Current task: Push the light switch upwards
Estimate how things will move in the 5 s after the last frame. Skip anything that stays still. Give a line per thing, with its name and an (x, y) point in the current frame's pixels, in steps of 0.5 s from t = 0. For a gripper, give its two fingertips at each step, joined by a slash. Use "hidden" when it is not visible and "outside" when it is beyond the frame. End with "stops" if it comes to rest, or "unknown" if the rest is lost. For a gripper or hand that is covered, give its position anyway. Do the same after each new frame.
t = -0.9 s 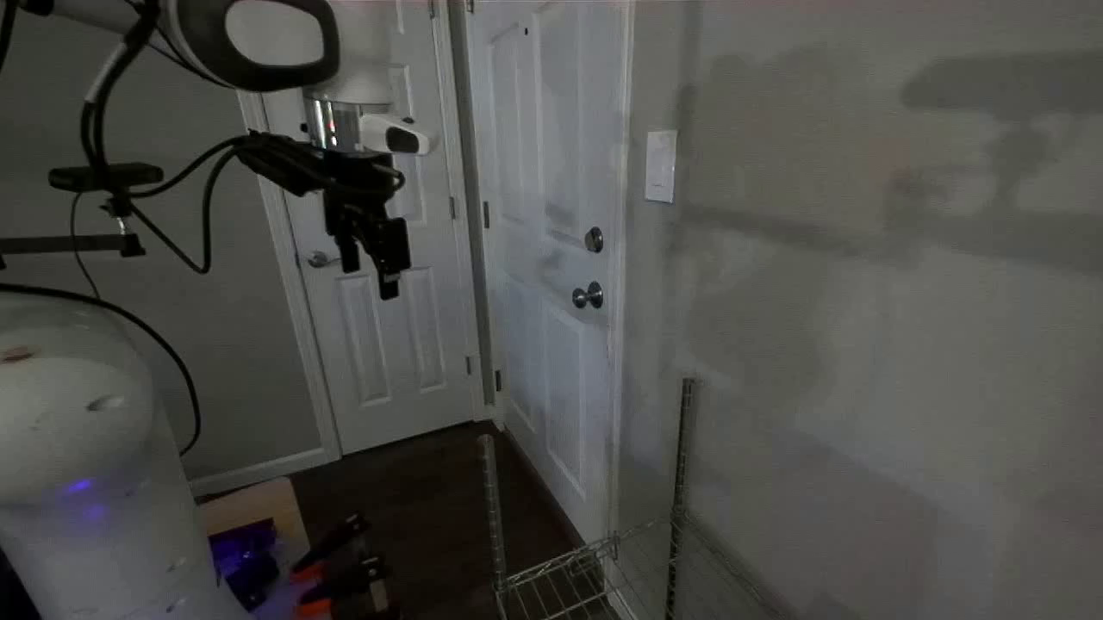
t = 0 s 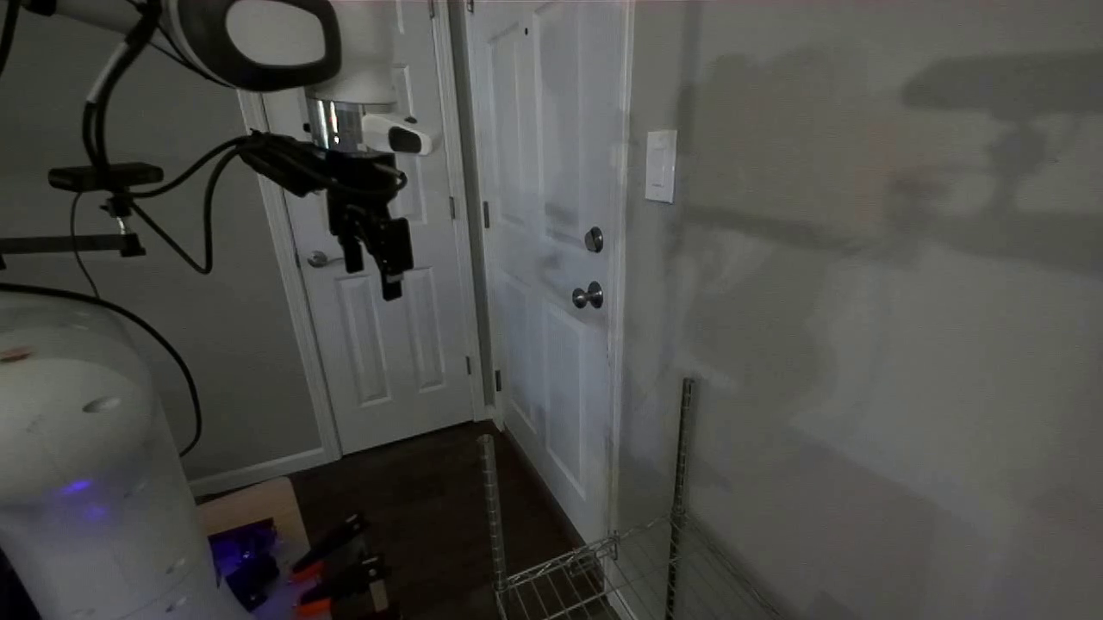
gripper: (392, 299)/(359, 275) (423, 283)/(398, 269) (474, 256)/(465, 255) (530, 225)/(527, 226) (561, 197)/(558, 198) (562, 196)/(559, 197) (562, 197)/(559, 198) (578, 178)/(575, 179) (608, 168)/(606, 169) (636, 153)/(633, 154) (638, 157)/(636, 158)

